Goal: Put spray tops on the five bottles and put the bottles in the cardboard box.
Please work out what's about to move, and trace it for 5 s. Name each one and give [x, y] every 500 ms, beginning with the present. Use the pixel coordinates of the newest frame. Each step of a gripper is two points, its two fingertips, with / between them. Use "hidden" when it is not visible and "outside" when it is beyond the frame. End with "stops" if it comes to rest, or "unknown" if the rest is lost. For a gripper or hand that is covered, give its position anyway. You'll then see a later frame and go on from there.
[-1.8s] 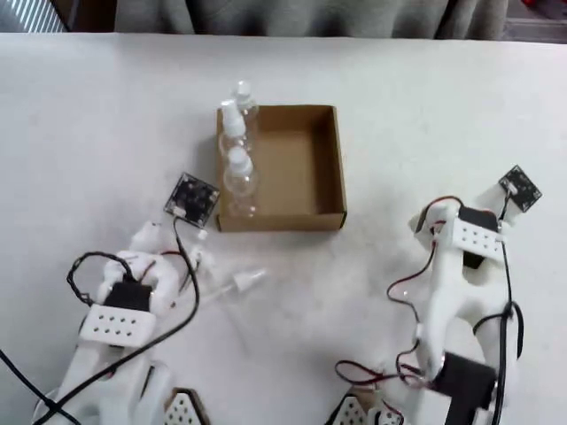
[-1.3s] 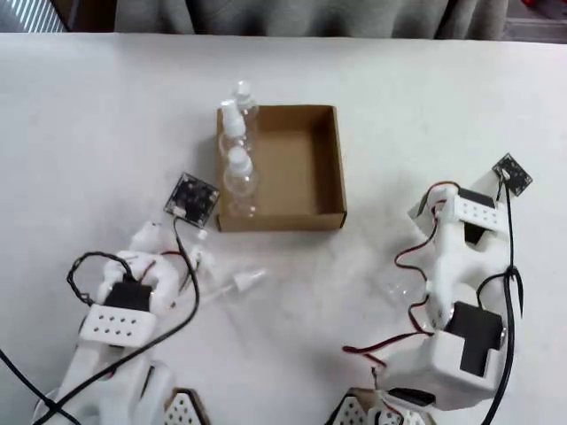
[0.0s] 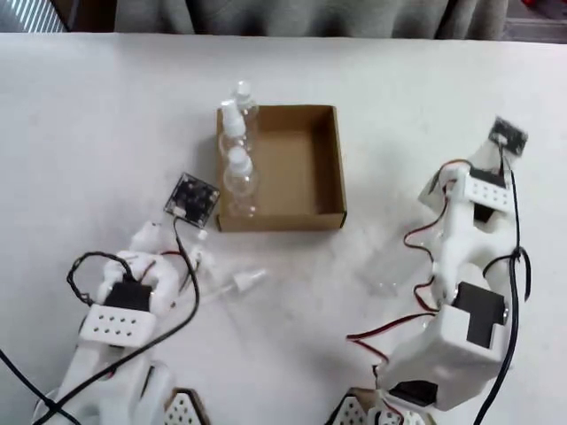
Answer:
clear plastic bottle: [400, 267] [401, 267] [402, 267] [421, 270] hidden [434, 333] [431, 337] stops
left gripper: [184, 264]/[191, 269] [184, 265]/[191, 270] [184, 265]/[191, 271] [184, 266]/[191, 271] [184, 266]/[191, 271] [184, 266]/[191, 271] [184, 266]/[191, 271] [184, 266]/[191, 271] [184, 266]/[191, 271] [184, 266]/[191, 271] [193, 266]/[202, 275]
right gripper: [429, 221]/[466, 241] [420, 235]/[460, 252] [411, 250]/[455, 263] [409, 270]/[452, 282] [415, 263]/[458, 273] [462, 258]/[503, 265] [479, 282]/[517, 287] [488, 283]/[526, 287] [488, 282]/[524, 285] [485, 283]/[520, 285] [484, 283]/[518, 285]

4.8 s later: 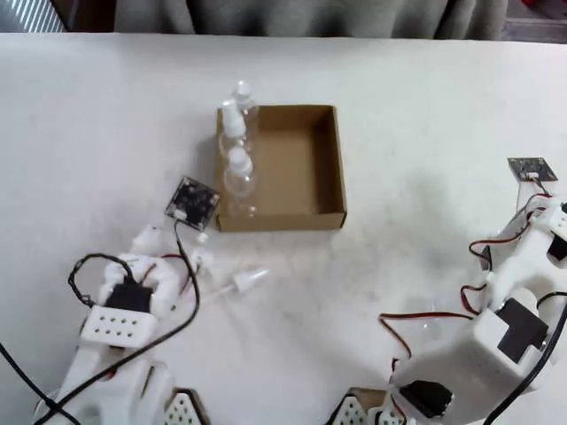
left gripper: [184, 266]/[191, 271] [205, 266]/[218, 281] [226, 266]/[245, 292] [242, 265]/[266, 299] [241, 265]/[263, 296] [239, 264]/[260, 293] [239, 267]/[259, 295] [241, 270]/[258, 292] [244, 270]/[255, 284] [242, 254]/[253, 267] [248, 203]/[266, 214]
right gripper: [484, 283]/[517, 285] [484, 283]/[518, 285] [484, 283]/[518, 285] [485, 283]/[518, 285] [485, 283]/[518, 285] [484, 283]/[518, 285] [482, 283]/[516, 285] [481, 283]/[515, 285] [481, 282]/[515, 284] [479, 271]/[515, 272] [476, 230]/[518, 230]

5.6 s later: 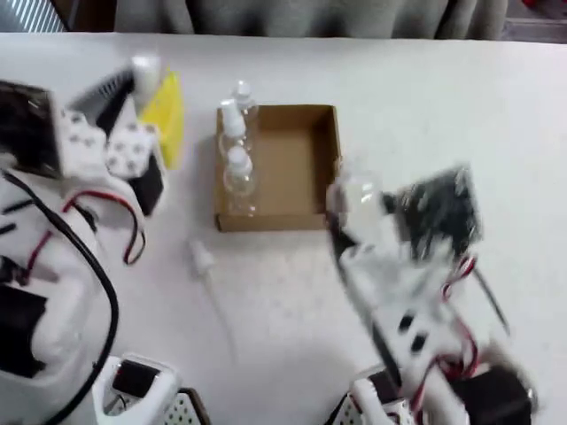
white spray top with tube: [154, 93] [164, 49] [229, 81] [243, 90] [249, 85] [279, 111] [289, 155] [287, 182] [277, 207] [280, 212] [289, 207]
clear plastic bottle: [361, 212] [315, 252] [308, 259] [308, 259] [308, 259] [308, 259] [308, 260] [308, 260] [308, 260] [310, 260] [320, 253]
left gripper: [138, 67]/[173, 71] [111, 0]/[152, 0] [209, 26]/[255, 29] [231, 40]/[271, 45] [237, 33]/[278, 40] [269, 62]/[312, 73] [280, 120]/[316, 131] [276, 152]/[310, 164] [260, 182]/[299, 197] [263, 189]/[302, 204] [262, 189]/[309, 218]
right gripper: [329, 215]/[383, 195] [280, 252]/[328, 220] [271, 262]/[316, 226] [271, 262]/[316, 226] [271, 262]/[316, 226] [271, 262]/[316, 226] [270, 264]/[315, 226] [270, 264]/[315, 226] [270, 265]/[315, 227] [273, 267]/[318, 228] [285, 258]/[331, 220]

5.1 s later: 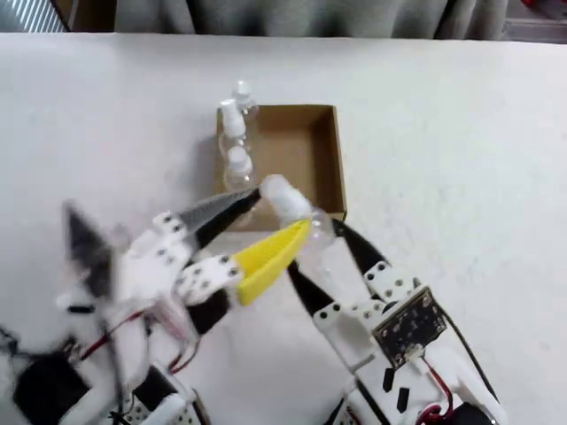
white spray top with tube: [291, 206] [353, 174] [361, 112] [275, 104] [291, 151] [309, 159] [352, 106] [335, 89] [311, 88] [306, 86] [306, 87]
clear plastic bottle: [322, 251] [358, 217] [359, 173] [283, 166] [277, 187] [288, 178] [344, 137] [332, 118] [313, 117] stops
left gripper: [262, 189]/[310, 220] [236, 222]/[282, 253] [247, 228]/[252, 234] [283, 241]/[291, 251] [276, 235]/[284, 245] [272, 233]/[280, 243] [241, 238]/[246, 242] [156, 223]/[161, 223] [139, 217]/[144, 217] stops
right gripper: [287, 257]/[333, 219] [325, 211]/[384, 189] [324, 163]/[388, 149] [252, 160]/[309, 144] [252, 189]/[311, 166] [268, 181]/[328, 158] [320, 128]/[373, 119] [312, 108]/[354, 102] [294, 110]/[331, 103] [289, 109]/[325, 102] [289, 110]/[326, 103]

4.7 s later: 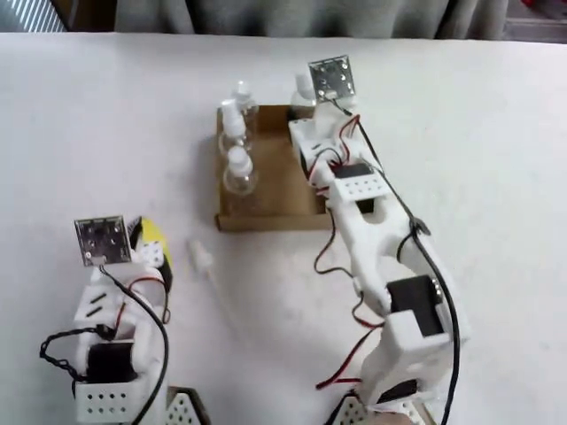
white spray top with tube: [305, 87] [307, 87] [310, 87] [312, 87] hidden hidden hidden [320, 91] stops
clear plastic bottle: [307, 116] [310, 117] [312, 119] [314, 120] stops
right gripper: [288, 110]/[324, 103] [290, 110]/[327, 103] [292, 111]/[329, 104] [292, 112]/[332, 104] [295, 114]/[344, 106] [299, 117]/[354, 110] [310, 127]/[364, 119] [322, 138]/[373, 129] [351, 181]/[399, 173] [393, 248]/[436, 239] [425, 305]/[463, 296]

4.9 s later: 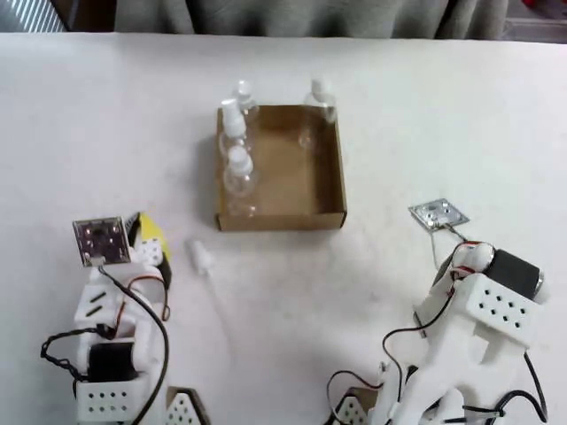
clear plastic bottle: hidden hidden hidden [470, 283] [477, 277] [489, 271] [491, 271] [492, 271] [492, 271] hidden hidden
right gripper: [427, 301]/[465, 292] [416, 320]/[456, 310] [415, 330]/[454, 320] [446, 304]/[485, 296] [469, 282]/[506, 276] [473, 279]/[511, 272] [483, 289]/[521, 282] [485, 286]/[528, 282] [474, 268]/[524, 266] [471, 266]/[517, 265] [473, 273]/[511, 270]

